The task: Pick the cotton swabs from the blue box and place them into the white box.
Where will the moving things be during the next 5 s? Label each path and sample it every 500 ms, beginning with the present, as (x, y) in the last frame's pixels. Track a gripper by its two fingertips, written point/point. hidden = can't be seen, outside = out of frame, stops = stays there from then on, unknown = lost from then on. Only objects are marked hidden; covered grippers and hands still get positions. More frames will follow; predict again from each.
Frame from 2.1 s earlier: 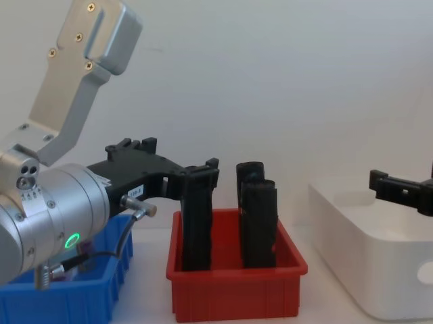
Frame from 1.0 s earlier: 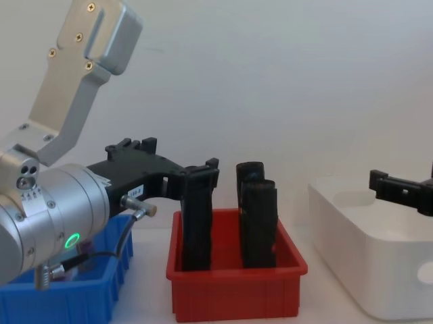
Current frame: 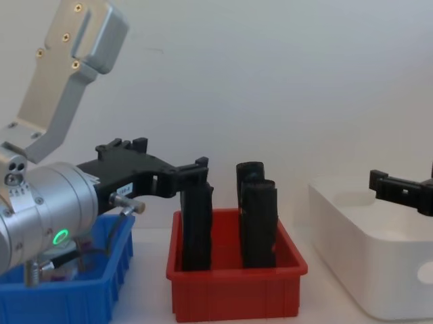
clear jar with light blue lid: (59, 269) (59, 269) (59, 269) (59, 269) (59, 269) (60, 267) (62, 265) (69, 253) (82, 221) (110, 185) (154, 163)
left gripper: (202, 169)/(141, 146) (159, 177)/(100, 161) (121, 190)/(65, 181) (102, 212)/(49, 206) (93, 234)/(44, 229) (85, 246)/(44, 241) (79, 253)/(47, 248) (83, 242)/(55, 238) (96, 209)/(68, 204) (123, 173)/(96, 168) (165, 150)/(141, 147)

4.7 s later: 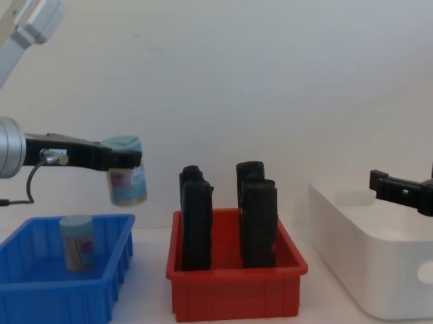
clear jar with light blue lid: (125, 171) (174, 158) (223, 148) (269, 143) (285, 140) (301, 138) stops
left gripper: (137, 159)/(111, 155) (183, 144)/(161, 142) (231, 131)/(213, 129) (276, 123)/(261, 122) (293, 119)/(279, 119) (309, 115)/(296, 115) stops
right gripper: (375, 180)/(432, 169) (375, 180)/(432, 169) (375, 180)/(432, 169) (372, 180)/(430, 169) (358, 184)/(416, 168) (344, 187)/(402, 166) (332, 170)/(387, 155) (316, 154)/(369, 144) (296, 155)/(347, 145) (283, 156)/(324, 148) (278, 151)/(306, 146)

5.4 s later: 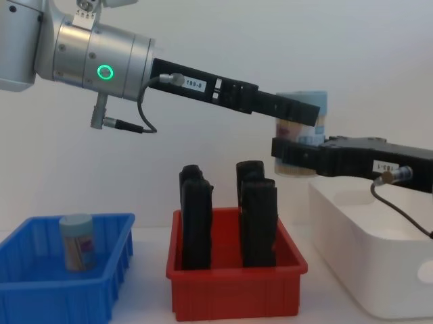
clear jar with light blue lid: (300, 134) (316, 135) (372, 136) (413, 150) (415, 171) (401, 188) (403, 224) (416, 267) hidden hidden hidden
left gripper: (315, 115)/(283, 112) (315, 115)/(279, 111) (315, 115)/(279, 111) (315, 115)/(279, 111) (315, 115)/(279, 111) (315, 115)/(279, 111) (315, 115)/(279, 111) (315, 115)/(279, 111) (314, 118)/(278, 113) (309, 129)/(271, 119) (303, 140)/(265, 125)
right gripper: (277, 148)/(304, 143) (292, 148)/(321, 144) (348, 148)/(378, 145) (390, 161)/(420, 158) (394, 182)/(422, 179) (381, 200)/(409, 196) (372, 207)/(407, 202) (364, 204)/(411, 199) (362, 199)/(410, 193) (364, 198)/(414, 191) (366, 196)/(418, 188)

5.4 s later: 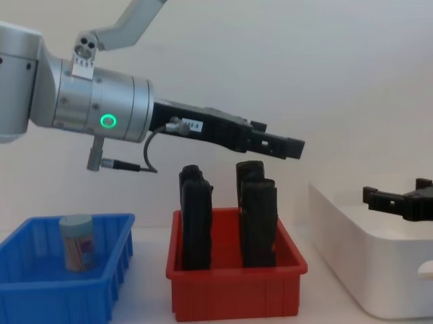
left gripper: (298, 148)/(260, 130) (284, 162)/(242, 139) (269, 169)/(221, 144) (250, 172)/(197, 146) (229, 172)/(170, 146) (216, 171)/(154, 146) (213, 171)/(150, 146) stops
right gripper: (367, 195)/(421, 186) (371, 187)/(429, 178) (374, 181)/(432, 171) (375, 180)/(432, 169) (375, 180)/(432, 169) (375, 180)/(432, 169) (362, 184)/(420, 173) (342, 192)/(398, 178) (321, 200)/(376, 184) (297, 205)/(348, 188) (276, 206)/(323, 187)

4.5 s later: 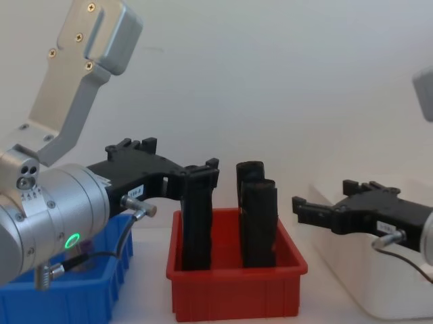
black folded umbrella: (259, 234) (259, 234) (259, 234) (259, 234) (259, 234) (259, 234) (260, 232) (270, 208) (295, 165) (347, 140) (401, 132)
right gripper: (297, 205)/(348, 188) (276, 206)/(323, 187) (262, 207)/(308, 189) (252, 212)/(297, 195) (244, 215)/(284, 199) (242, 215)/(269, 203) (244, 213)/(269, 202) (255, 187)/(279, 177) (282, 140)/(308, 134) (336, 113)/(364, 109) (389, 105)/(417, 101)

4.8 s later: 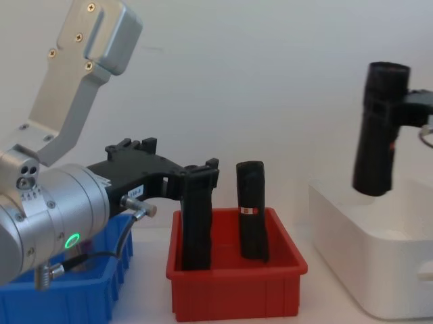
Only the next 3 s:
black folded umbrella: (380, 129) (418, 138) (417, 162) (396, 215) (382, 250) hidden hidden
right gripper: (369, 103)/(399, 99) (407, 109)/(432, 107) (406, 127)/(432, 125) (389, 136)/(432, 132) (377, 141)/(432, 137) stops

